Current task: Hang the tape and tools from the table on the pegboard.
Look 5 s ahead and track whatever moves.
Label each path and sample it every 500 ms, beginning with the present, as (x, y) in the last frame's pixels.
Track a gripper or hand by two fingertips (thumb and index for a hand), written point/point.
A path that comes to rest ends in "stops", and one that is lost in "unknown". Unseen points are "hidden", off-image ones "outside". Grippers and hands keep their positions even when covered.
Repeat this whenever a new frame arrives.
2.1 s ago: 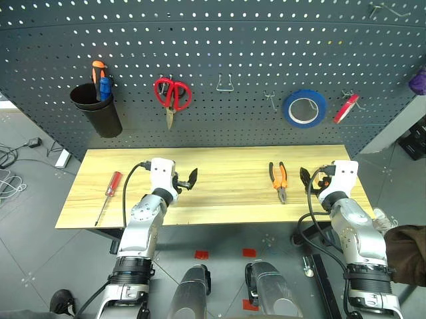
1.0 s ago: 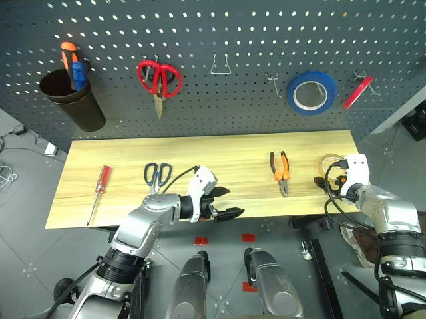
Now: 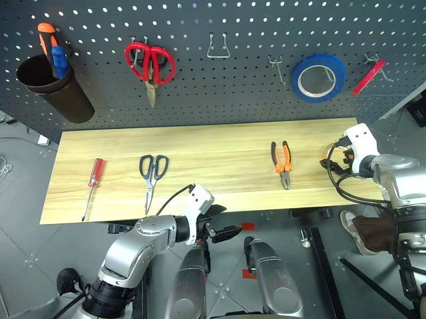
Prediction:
yellow tape roll: (336, 156) (339, 153) (340, 154) (331, 151) (305, 142) (292, 97) (268, 82) (258, 80) (253, 80) (245, 76) (247, 74)
orange-handled pliers: (282, 164) (284, 162) (285, 163) (283, 163) (276, 161) (271, 159) (270, 160) (271, 161) (269, 160) (264, 158) (265, 156)
blue-handled scissors: (152, 179) (151, 177) (153, 175) (151, 176) (145, 179) (140, 182) (140, 183) (142, 182) (139, 184) (134, 186) (136, 182)
red-handled screwdriver: (93, 186) (92, 185) (93, 182) (90, 184) (85, 189) (80, 194) (80, 195) (82, 194) (79, 196) (74, 200) (75, 196)
left gripper: (226, 208)/(242, 229) (229, 198)/(246, 217) (233, 174)/(254, 191) (232, 150)/(254, 168) (216, 154)/(236, 177) (205, 130)/(230, 152) (207, 128)/(234, 148) (205, 125)/(233, 145) (205, 156)/(228, 177) (208, 195)/(223, 220) (209, 192)/(226, 216)
right gripper: (320, 162)/(345, 154) (317, 159)/(340, 154) (322, 162)/(336, 159) (316, 164)/(323, 160) (286, 161)/(294, 156) (268, 119)/(277, 113) (248, 104)/(257, 98) (241, 105)/(262, 87) (249, 137)/(276, 121) (256, 159)/(279, 154) (252, 162)/(272, 156)
human hand: outside (6, 182)/(7, 200) (11, 181)/(11, 203) (17, 188)/(14, 210) outside outside outside outside outside outside outside

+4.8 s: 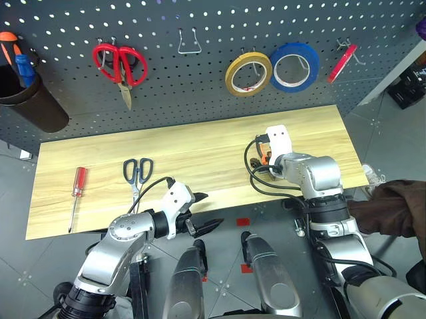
yellow tape roll: (248, 74) (245, 72) (248, 72) (251, 71) hidden (270, 72) stops
orange-handled pliers: (266, 156) (264, 155) (264, 153) (252, 148) (217, 62) (218, 3) (205, 5) (206, 7) stops
red-handled screwdriver: (77, 195) (73, 197) (73, 197) (73, 196) (79, 188) (84, 183) (86, 181) stops
left gripper: (208, 195)/(224, 219) (211, 188)/(228, 212) (208, 189)/(225, 212) (196, 159)/(219, 178) (175, 135)/(206, 151) (168, 122)/(204, 135) (167, 122)/(203, 134) (167, 123)/(201, 135) (164, 122)/(199, 133) (163, 121)/(198, 132) (152, 111)/(190, 119)
right gripper: (251, 161)/(272, 156) (254, 163)/(271, 158) (259, 159)/(268, 157) (245, 158)/(254, 151) (203, 70)/(213, 63) (202, 0)/(211, 0) (186, 0)/(196, 0) (189, 3)/(200, 0) (191, 8)/(201, 3) (196, 12)/(205, 7) (193, 14)/(203, 9)

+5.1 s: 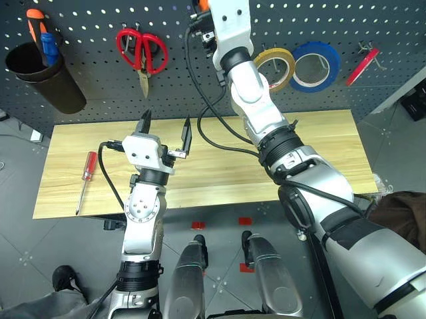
orange-handled pliers: (206, 10) (202, 19) (218, 20) (210, 23) (211, 24) (211, 25) (209, 25) (211, 25) (213, 25) (217, 26) (218, 26)
blue-handled scissors: hidden hidden hidden hidden hidden (146, 171) (145, 170) (142, 123) (142, 104) (151, 85) (153, 76)
left gripper: (150, 109)/(188, 116) (150, 116)/(189, 122) (159, 134)/(190, 140) (151, 153)/(178, 157) (143, 162)/(167, 166) (135, 172)/(157, 175) (141, 177)/(150, 177) (142, 138)/(148, 139) (144, 122)/(151, 124) (152, 106)/(160, 107) (154, 97)/(161, 99)
right gripper: (192, 15)/(202, 9) (183, 19)/(214, 13) (222, 38)/(266, 14) (231, 95)/(266, 67) (223, 145)/(249, 117) (216, 195)/(232, 166) (219, 188)/(236, 161) (213, 167)/(233, 137) (207, 146)/(230, 113) (200, 124)/(226, 88) (198, 116)/(224, 80)

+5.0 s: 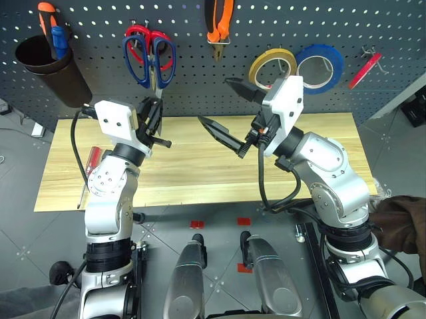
yellow tape roll: (273, 70) (275, 71) (269, 70) (269, 71) (268, 69) (267, 63) (265, 56) (257, 53) (259, 55) (273, 66) (281, 74)
orange-handled pliers: (218, 26) (218, 26) (213, 25) (215, 26) (212, 23) (208, 18) (199, 11) (188, 9) (192, 11) (215, 19) (230, 26)
blue-handled scissors: (152, 76) (156, 72) (148, 66) (148, 62) (143, 61) (139, 59) (129, 54) (117, 54) (117, 54) (142, 56) (162, 59)
red-handled screwdriver: (89, 174) (89, 173) (86, 175) (87, 172) (85, 173) (81, 173) (77, 173) (82, 170) (87, 164) (63, 131) (23, 24)
left gripper: (154, 97)/(161, 99) (157, 94)/(168, 96) (136, 120)/(154, 122) (106, 157)/(114, 161) (91, 156)/(98, 161) (81, 161)/(93, 165) (78, 163)/(94, 166) (82, 161)/(91, 163) (88, 154)/(94, 157) (62, 117)/(69, 120) (16, 7)/(24, 10)
right gripper: (198, 116)/(224, 80) (199, 115)/(226, 80) (200, 115)/(227, 80) (201, 125)/(227, 92) (203, 138)/(228, 106) (205, 153)/(230, 123) (210, 159)/(237, 131) (212, 157)/(239, 130) (206, 145)/(233, 117) (181, 139)/(204, 101) (158, 119)/(183, 73)

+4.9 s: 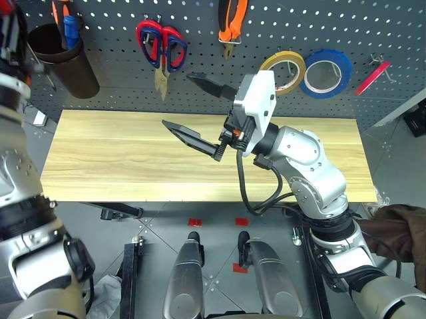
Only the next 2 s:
yellow tape roll: (282, 73) (279, 75) (276, 76) (270, 80) (266, 82)
orange-handled pliers: (231, 25) (229, 29) (225, 30) (222, 35) (220, 38)
blue-handled scissors: (162, 58) (163, 60) (158, 62) (161, 68) (162, 72)
red-handled screwdriver: (21, 33) (28, 0) (51, 23) (62, 40) (67, 50)
left gripper: (15, 9)/(22, 13) (20, 0)/(28, 0) (41, 0)/(52, 2) (112, 75)/(135, 78) (164, 134)/(190, 138)
right gripper: (162, 120)/(186, 75) (148, 114)/(174, 66) (160, 112)/(185, 67) (202, 110)/(229, 78) (237, 112)/(265, 92)

